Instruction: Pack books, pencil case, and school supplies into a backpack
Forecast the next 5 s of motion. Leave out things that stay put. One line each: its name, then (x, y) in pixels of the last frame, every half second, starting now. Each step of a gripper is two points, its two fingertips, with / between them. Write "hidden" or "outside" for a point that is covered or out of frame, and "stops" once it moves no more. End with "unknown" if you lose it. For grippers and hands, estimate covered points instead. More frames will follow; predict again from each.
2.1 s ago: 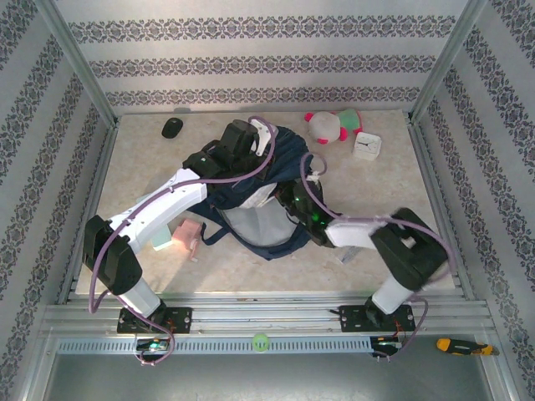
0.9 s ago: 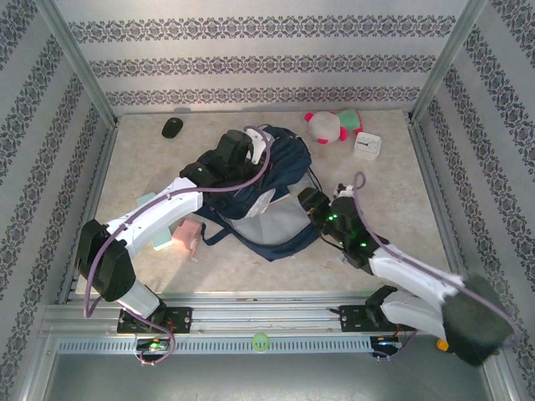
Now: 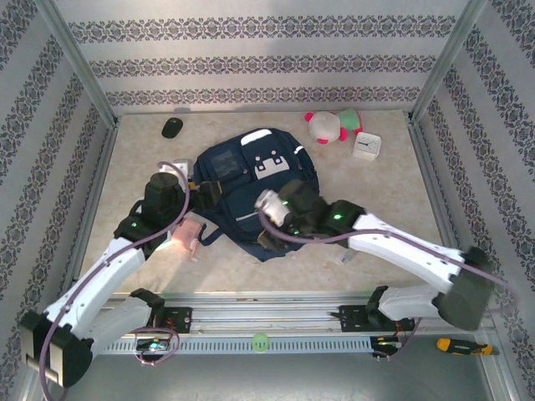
navy blue backpack: (258, 191) (257, 191) (262, 183) (264, 182) (267, 181) (267, 181) (264, 182) (259, 184) (258, 185) (253, 185) (248, 186)
robot's left gripper: (199, 185)/(219, 185) (186, 203)/(206, 200) (198, 210)/(215, 209) (216, 202)/(229, 207) (226, 186)/(236, 191) (234, 192)/(234, 192) (247, 202)/(247, 202) (234, 223)/(234, 223) (235, 238)/(235, 239) (265, 248)/(266, 249) (246, 214)/(259, 233)
robot's right gripper: (261, 236)/(271, 220) (251, 253)/(255, 239) (273, 213)/(273, 213) (282, 199)/(282, 199) (282, 204)/(282, 203) (283, 203)/(283, 203) (271, 203)/(272, 203) (271, 201)/(284, 193) (282, 219)/(294, 218) (288, 205)/(299, 208) (283, 195)/(298, 193)

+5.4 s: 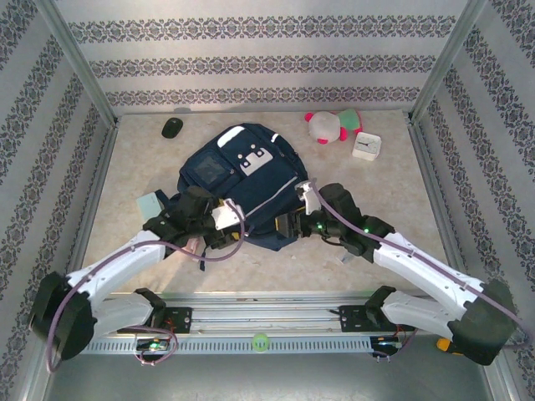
navy blue backpack: (244, 186) (245, 186) (248, 186) (250, 184) (252, 182) (254, 183) (254, 183) (251, 186) (250, 188) (255, 187) (262, 187)
robot's left gripper: (230, 209)/(239, 234) (240, 224)/(240, 235) (247, 234)/(247, 234) (257, 225)/(257, 225) (260, 226)/(260, 226) (261, 227)/(261, 227) (260, 226)/(260, 226) (251, 227)/(251, 227) (245, 217)/(253, 228) (215, 216)/(229, 211) (224, 203)/(239, 198)
robot's right gripper: (277, 219)/(290, 214) (266, 222)/(278, 223) (256, 219)/(267, 220) (275, 218)/(285, 218) (278, 240)/(289, 239) (264, 234)/(275, 233) (260, 230)/(261, 230) (301, 227)/(301, 227) (289, 231)/(300, 231) (289, 223)/(298, 224) (278, 232)/(289, 233)

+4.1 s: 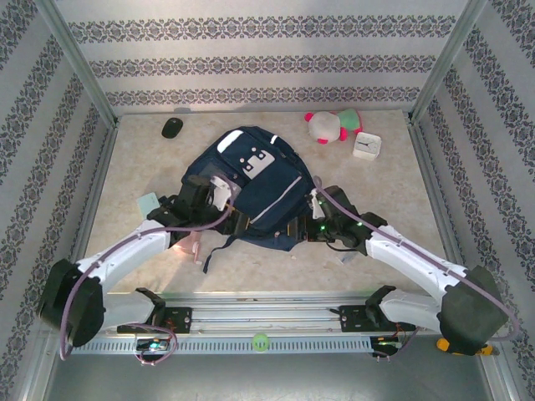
navy blue backpack: (250, 188) (257, 187) (264, 186) (263, 186) (263, 186) (265, 188) stops
robot's left gripper: (237, 211)/(250, 219) (215, 221)/(229, 216) (223, 200)/(240, 196) (244, 218)/(251, 235) (254, 227)/(255, 237) (268, 232)/(268, 232) (274, 233)/(274, 233) (279, 235)/(279, 235) (279, 235)/(279, 235) (278, 236)/(278, 236) (274, 237)/(274, 237)
robot's right gripper: (291, 228)/(303, 229) (286, 226)/(295, 227) (283, 228)/(294, 229) (286, 228)/(296, 229) (283, 236)/(294, 237) (294, 231)/(306, 232) (285, 237)/(298, 236) (290, 231)/(299, 229) (296, 226)/(304, 225) (299, 227)/(300, 226) (307, 229)/(307, 229)

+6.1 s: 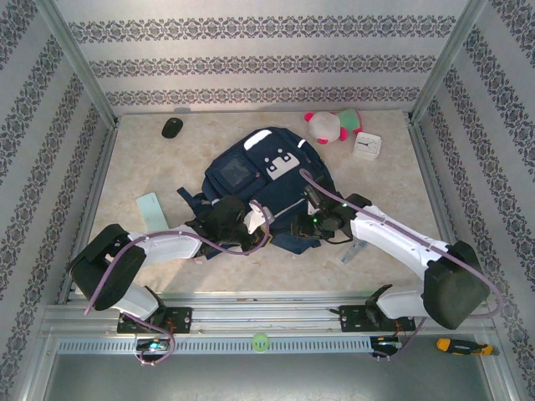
robot's left gripper: (274, 238)/(274, 238) (274, 238)/(274, 238) (274, 238)/(274, 238) (274, 237)/(274, 237) (274, 237)/(274, 237) (274, 236)/(274, 236) (273, 238)/(273, 238) (273, 236)/(273, 236) (271, 237)/(271, 237) (254, 229)/(257, 235) (230, 210)/(244, 213)
robot's right gripper: (296, 230)/(304, 231) (291, 231)/(299, 231) (296, 231)/(300, 231) (296, 231)/(303, 231) (296, 231)/(300, 231) (297, 229)/(305, 229) (293, 233)/(302, 232) (302, 229)/(307, 229) (308, 229)/(312, 229) (323, 226)/(328, 227) (313, 214)/(325, 217)

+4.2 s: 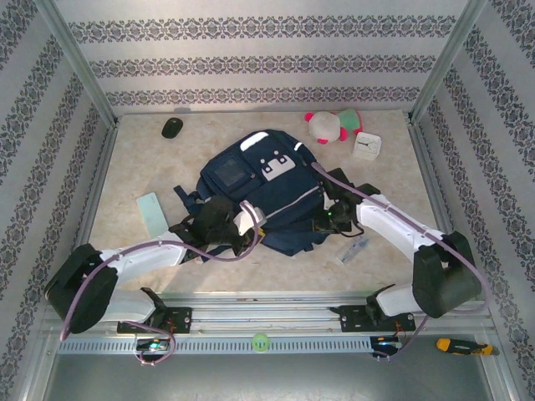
robot's left gripper: (265, 235)/(265, 235) (249, 222)/(258, 234) (226, 211)/(239, 210) (216, 198)/(228, 194) (233, 185)/(252, 196) (263, 204)/(272, 225) (266, 186)/(266, 186) stops
robot's right gripper: (320, 227)/(324, 227) (320, 224)/(331, 226) (311, 215)/(322, 218) (275, 235)/(285, 235) (295, 213)/(304, 215) (301, 226)/(310, 227) (299, 228)/(308, 228) (287, 224)/(297, 221) (279, 230)/(288, 225) (288, 229)/(290, 228) (282, 227)/(292, 221)

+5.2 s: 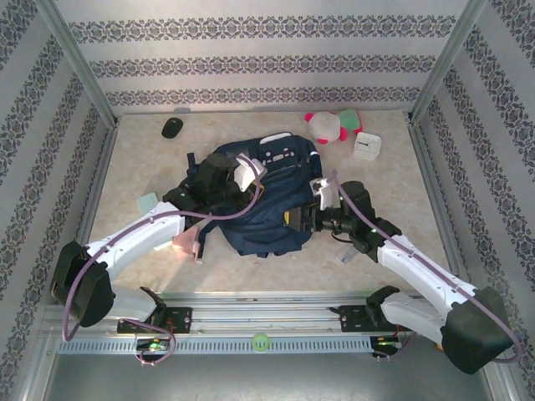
navy blue backpack: (261, 194) (260, 194) (259, 195) (259, 198) (261, 204) stops
robot's left gripper: (264, 187)/(264, 187) (266, 187)/(272, 195) (270, 204)/(281, 230) (268, 219)/(268, 219) (273, 233)/(274, 233) (278, 236)/(278, 236) stops
robot's right gripper: (286, 213)/(297, 210) (291, 200)/(291, 200) (287, 195)/(287, 195) (291, 200)/(297, 203) (294, 229)/(302, 226) (285, 237)/(296, 232) (295, 224)/(309, 218) (285, 237)/(296, 235) (283, 225)/(295, 220) (286, 223)/(300, 217) (284, 232)/(290, 229)

